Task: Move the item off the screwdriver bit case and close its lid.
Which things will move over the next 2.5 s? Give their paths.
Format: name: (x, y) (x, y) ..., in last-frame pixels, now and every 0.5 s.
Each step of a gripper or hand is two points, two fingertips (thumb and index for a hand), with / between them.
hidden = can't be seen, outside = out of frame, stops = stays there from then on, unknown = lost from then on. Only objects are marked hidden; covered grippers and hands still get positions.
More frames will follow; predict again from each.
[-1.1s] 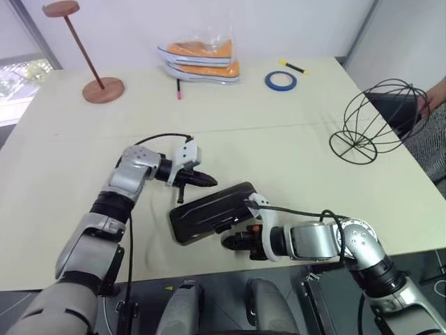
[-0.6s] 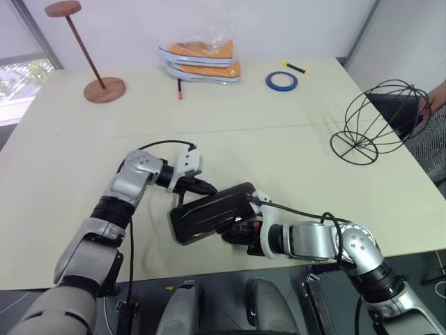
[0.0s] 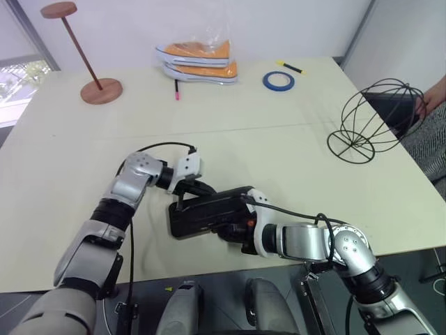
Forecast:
left gripper: (215, 195)/(217, 193) (218, 195)/(219, 193) (220, 194)/(222, 192) (223, 194)/(224, 191) (209, 172)/(210, 170) (187, 156)/(187, 154)
right gripper: (213, 231)/(213, 228) (211, 231)/(211, 228) (211, 231)/(211, 228) (209, 231)/(209, 228) (219, 222)/(219, 219) (245, 185)/(245, 183)
human hand: (417, 111)/(422, 119) (417, 111)/(422, 119) (418, 112)/(423, 119) (419, 113)/(424, 120) (424, 118)/(428, 124) outside

